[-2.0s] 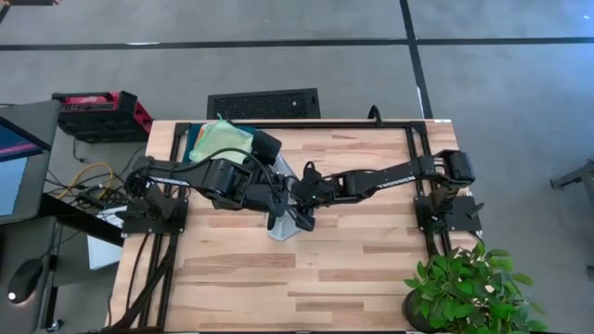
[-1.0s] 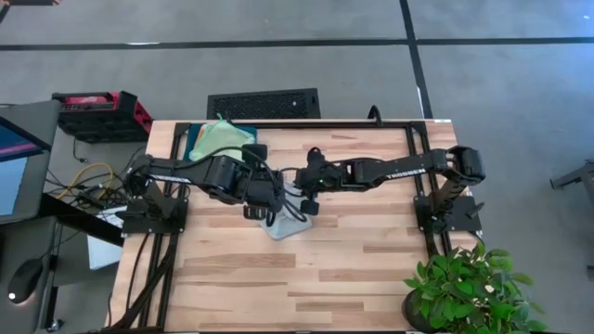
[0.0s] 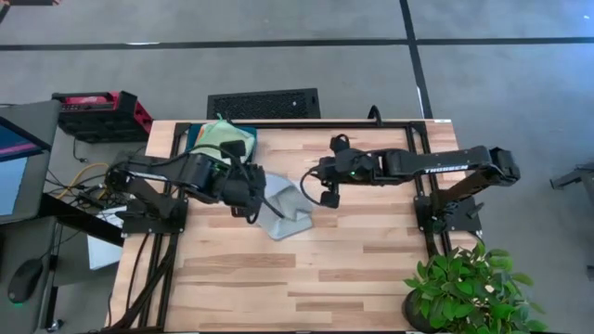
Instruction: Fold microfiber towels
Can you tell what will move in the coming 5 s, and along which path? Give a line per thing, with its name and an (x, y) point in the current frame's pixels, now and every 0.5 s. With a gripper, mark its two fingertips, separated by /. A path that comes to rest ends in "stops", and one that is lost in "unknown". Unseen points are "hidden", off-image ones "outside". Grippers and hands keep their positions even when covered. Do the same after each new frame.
grey microfiber towel: (282, 206) (281, 204) (280, 204) (280, 203) (278, 200) (275, 199) (275, 199) (273, 200) (280, 200) (298, 191) (312, 162)
robot's left gripper: (254, 174)/(254, 174) (259, 169)/(259, 169) (260, 168)/(260, 168) (263, 168)/(263, 168) (263, 162)/(263, 162) (259, 154)/(259, 154) (260, 156)/(260, 156) (261, 159)/(261, 159) (247, 160)/(247, 160) (253, 170)/(253, 170) (257, 134)/(257, 134)
robot's right gripper: (310, 175)/(311, 170) (304, 187)/(304, 182) (294, 194)/(295, 182) (293, 195)/(296, 180) (296, 185)/(300, 171) (301, 182)/(305, 171) (299, 178)/(302, 169) (295, 185)/(296, 184) (307, 178)/(307, 178) (338, 162)/(338, 162) (361, 125)/(361, 125)

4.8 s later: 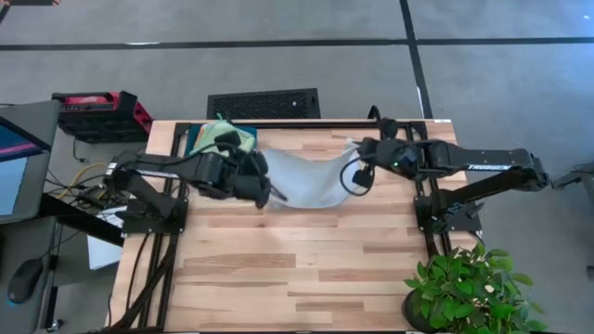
grey microfiber towel: (309, 180) (316, 135) (320, 187) (322, 209) (322, 210) (322, 206) (323, 201) stops
robot's left gripper: (252, 158)/(252, 158) (269, 120)/(269, 120) (267, 183)/(267, 183) (264, 227)/(264, 227) (266, 234)/(266, 234) (272, 201)/(272, 201) (273, 186)/(273, 186) (281, 180)/(281, 180) (278, 172)/(282, 176) (279, 178)/(284, 184) (284, 198)/(288, 205)
robot's right gripper: (351, 145)/(351, 145) (366, 119)/(367, 118) (362, 188)/(362, 187) (365, 228)/(365, 227) (366, 232)/(366, 232) (370, 208)/(370, 208) (371, 189)/(371, 189) (372, 185)/(373, 184) (371, 184)/(375, 178) (371, 186)/(379, 176) (364, 212)/(368, 199)

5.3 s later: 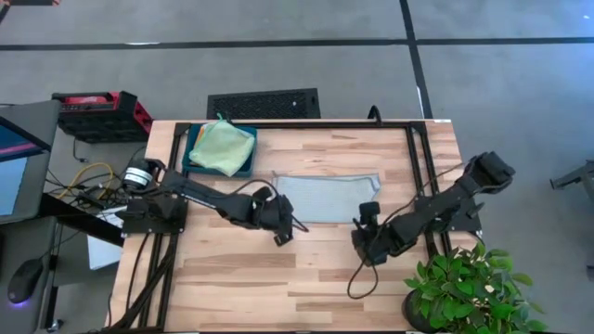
grey microfiber towel: (326, 199) (326, 198) (326, 196) (324, 196) (314, 197) (301, 199) (297, 202) stops
robot's left gripper: (284, 210)/(288, 217) (284, 218)/(288, 225) (284, 218)/(288, 225) (284, 221)/(288, 228) (282, 231)/(286, 239) (281, 232)/(285, 240) (281, 232)/(285, 240) (281, 232)/(285, 240) (280, 227)/(285, 235) (291, 209)/(295, 217) (292, 204)/(296, 212)
robot's right gripper: (360, 236)/(358, 222) (358, 227)/(357, 214) (364, 215)/(366, 205) (361, 207)/(361, 206) (323, 195)/(323, 194) (300, 197)/(300, 196) (296, 202)/(296, 200) (297, 206)/(295, 198) (299, 208)/(297, 193) (320, 211)/(318, 194) (323, 219)/(320, 203)

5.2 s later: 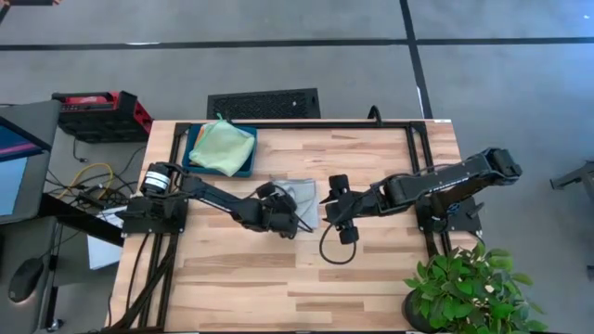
grey microfiber towel: (294, 204) (290, 204) (290, 204) (290, 204) (290, 205) (291, 206) (291, 206) (289, 205) (282, 203) (276, 201) (274, 200)
robot's left gripper: (286, 200)/(290, 207) (272, 204)/(277, 211) (283, 195)/(287, 202) (284, 193)/(288, 200) (270, 199)/(274, 206) (288, 203)/(292, 211) (299, 212)/(300, 221) (287, 204)/(289, 211) (268, 198)/(273, 204) (246, 195)/(252, 200) (242, 199)/(248, 203)

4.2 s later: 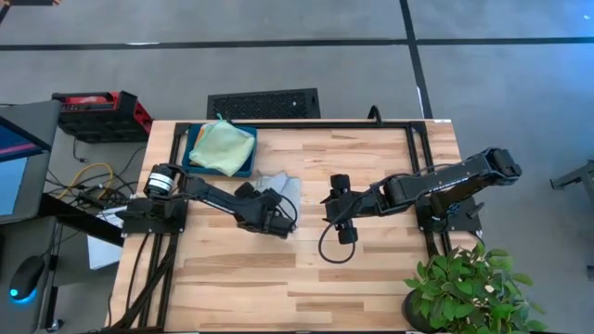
robot's left gripper: (262, 195)/(268, 200) (247, 195)/(253, 200) (235, 211)/(242, 215) (228, 208)/(235, 212) (251, 195)/(257, 200) (270, 191)/(276, 197) (277, 196)/(281, 203) (277, 208)/(278, 216) (263, 218)/(266, 226) stops
robot's right gripper: (323, 219)/(321, 203) (323, 218)/(321, 202) (323, 216)/(321, 200) (323, 216)/(321, 200) (323, 216)/(321, 200) (322, 216)/(320, 200) (321, 216)/(319, 200) (324, 222)/(320, 206) (308, 231)/(302, 218) (307, 223)/(301, 211) (304, 221)/(301, 214)

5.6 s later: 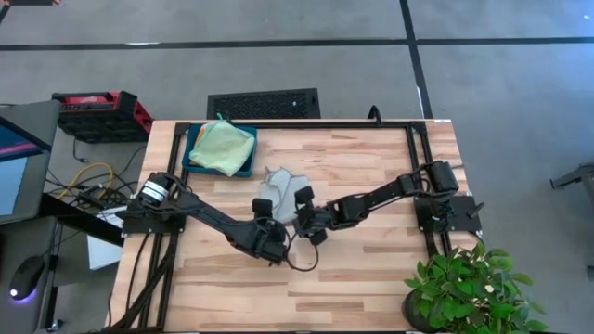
grey microfiber towel: (283, 197) (282, 197) (280, 193) (276, 184) (259, 167) (253, 161) (246, 156) (241, 151) (240, 152) (239, 153) (242, 158)
robot's left gripper: (270, 214)/(270, 221) (277, 220)/(277, 228) (264, 209)/(266, 217) (251, 206)/(255, 214) (245, 201)/(249, 209) (235, 191)/(241, 199) stops
robot's right gripper: (296, 214)/(296, 214) (291, 210)/(291, 209) (295, 203)/(295, 202) (282, 171)/(282, 170) (261, 150)/(260, 149) (240, 135)/(239, 134) (226, 124)/(226, 124) (221, 135)/(221, 133) (220, 136)/(220, 134) (220, 141)/(219, 133) (223, 155)/(218, 143)

